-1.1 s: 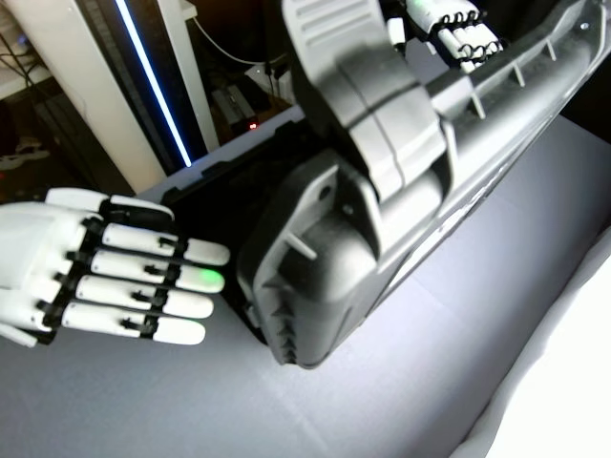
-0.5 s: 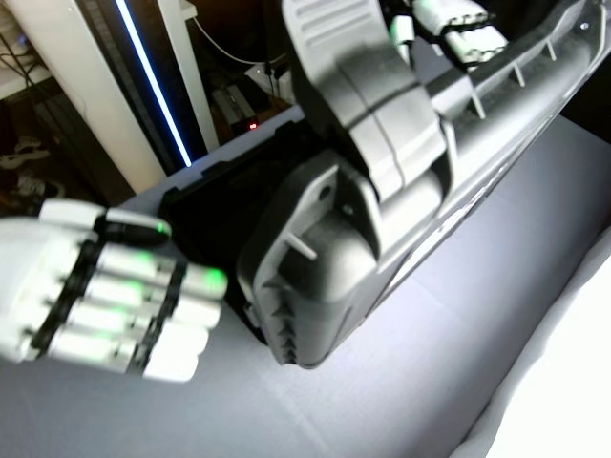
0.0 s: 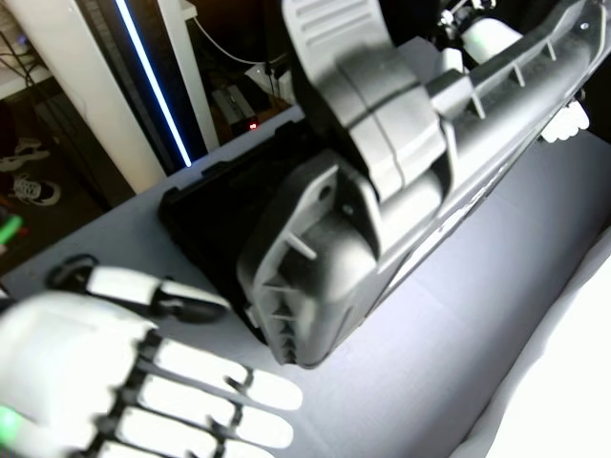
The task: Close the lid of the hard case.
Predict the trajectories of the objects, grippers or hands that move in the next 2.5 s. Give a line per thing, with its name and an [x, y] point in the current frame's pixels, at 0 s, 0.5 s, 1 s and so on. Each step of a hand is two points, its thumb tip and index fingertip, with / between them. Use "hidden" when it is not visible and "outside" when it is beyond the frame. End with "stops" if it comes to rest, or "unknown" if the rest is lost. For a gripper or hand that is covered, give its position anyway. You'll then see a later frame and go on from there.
black hard case lid: [406, 198] [399, 192] [368, 175] [346, 177] [326, 182] [306, 186]
left robot hand: [227, 308]/[301, 397] [257, 300]/[330, 378] [230, 260]/[313, 333] [210, 244]/[289, 310] [190, 231]/[266, 289] [171, 218]/[242, 268]
right robot hand: [461, 103]/[550, 139] [463, 112]/[550, 156] [454, 87]/[532, 121] [437, 79]/[512, 103] [420, 72]/[492, 89] [404, 66]/[473, 74]

